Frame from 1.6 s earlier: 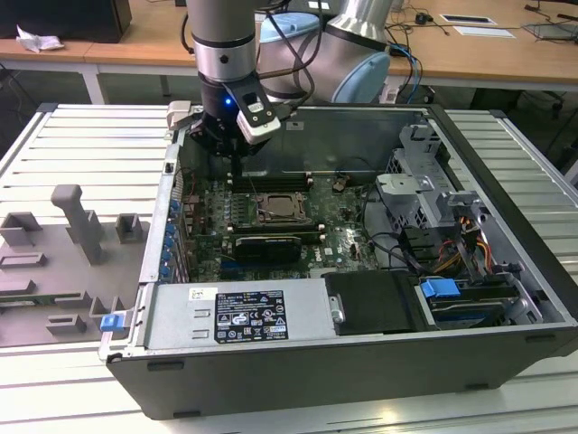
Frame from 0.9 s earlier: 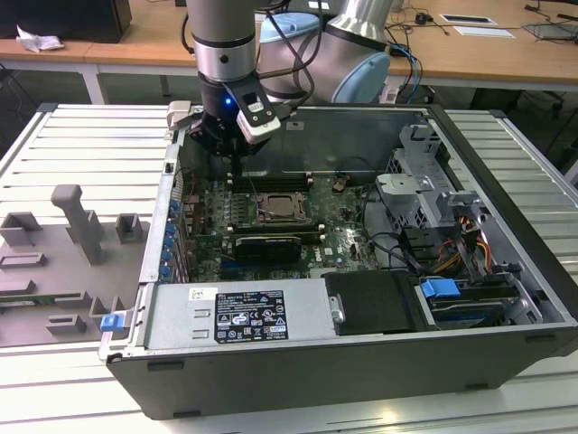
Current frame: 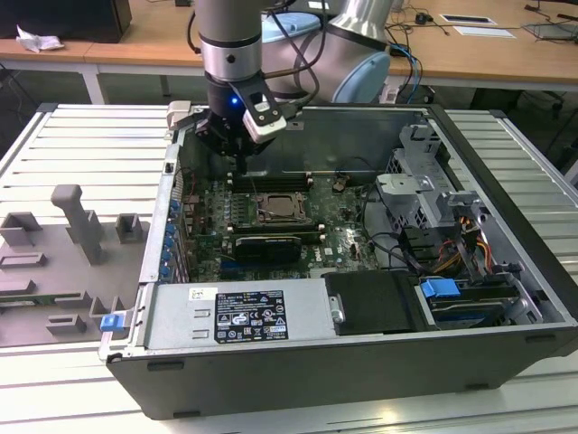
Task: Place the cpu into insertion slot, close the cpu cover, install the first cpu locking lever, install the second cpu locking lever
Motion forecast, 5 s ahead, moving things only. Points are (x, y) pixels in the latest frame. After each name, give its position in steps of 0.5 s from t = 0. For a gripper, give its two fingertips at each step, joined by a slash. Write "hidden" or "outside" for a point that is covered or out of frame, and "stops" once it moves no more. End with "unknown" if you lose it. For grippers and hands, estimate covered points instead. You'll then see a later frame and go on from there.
first metal cpu locking lever: (253, 184) (255, 183) (261, 183) (273, 185) stops
gripper: (243, 175)/(242, 175) (249, 175)/(248, 175) (254, 175)/(253, 175) (257, 175)/(256, 175) (260, 175)/(260, 175) (263, 175)/(263, 175) (266, 175)/(265, 175) (268, 176)/(267, 176) (270, 176)/(269, 176) stops

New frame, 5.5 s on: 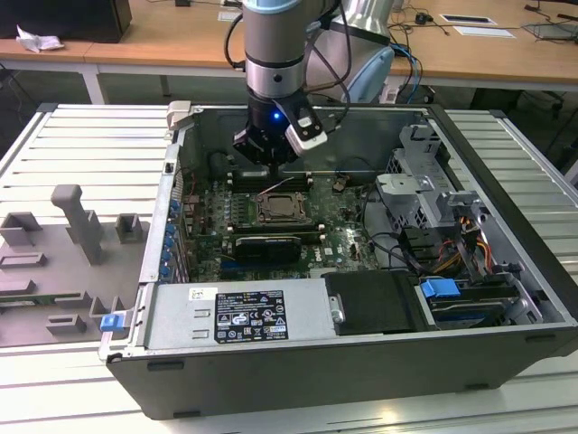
gripper: (274, 181)/(273, 181) (276, 182)/(276, 182) (279, 183)/(279, 183) (282, 185)/(282, 185) (285, 186)/(285, 186) (288, 188)/(287, 188) (289, 190)/(289, 190) stops

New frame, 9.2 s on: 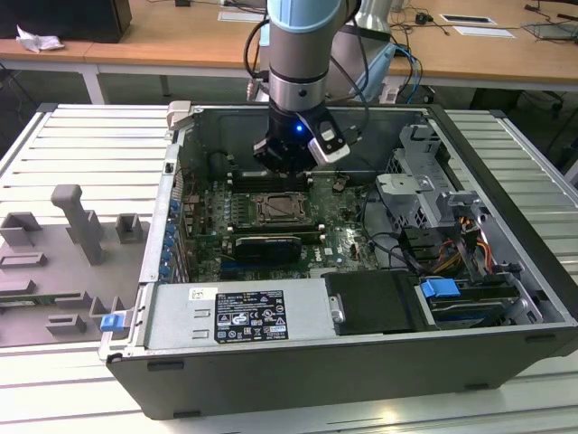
gripper: (291, 188)/(290, 188) (291, 193)/(291, 193) (292, 196)/(291, 196) (292, 197)/(292, 197) (292, 196)/(292, 196) (293, 192)/(292, 192) (293, 194)/(293, 194) (294, 200)/(294, 200) (295, 209)/(295, 209) (291, 212)/(291, 212) (278, 214)/(277, 214)

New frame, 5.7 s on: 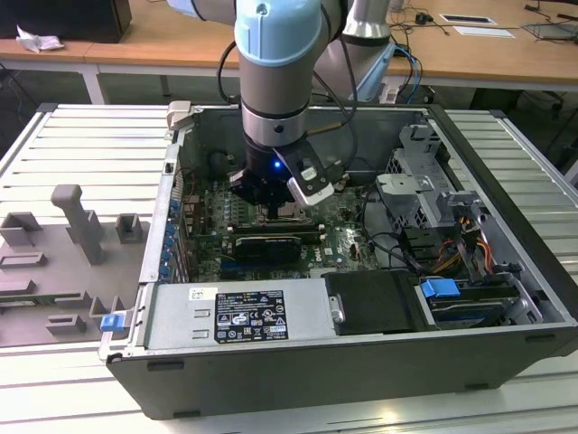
gripper: (274, 218)/(273, 218) (274, 218)/(273, 218) (272, 217)/(271, 217) (267, 219)/(266, 219) (261, 222)/(260, 222) (258, 226)/(258, 226) (257, 225)/(257, 225) (257, 225)/(257, 225) (255, 225)/(255, 225) (254, 222)/(254, 222) (254, 216)/(254, 216)

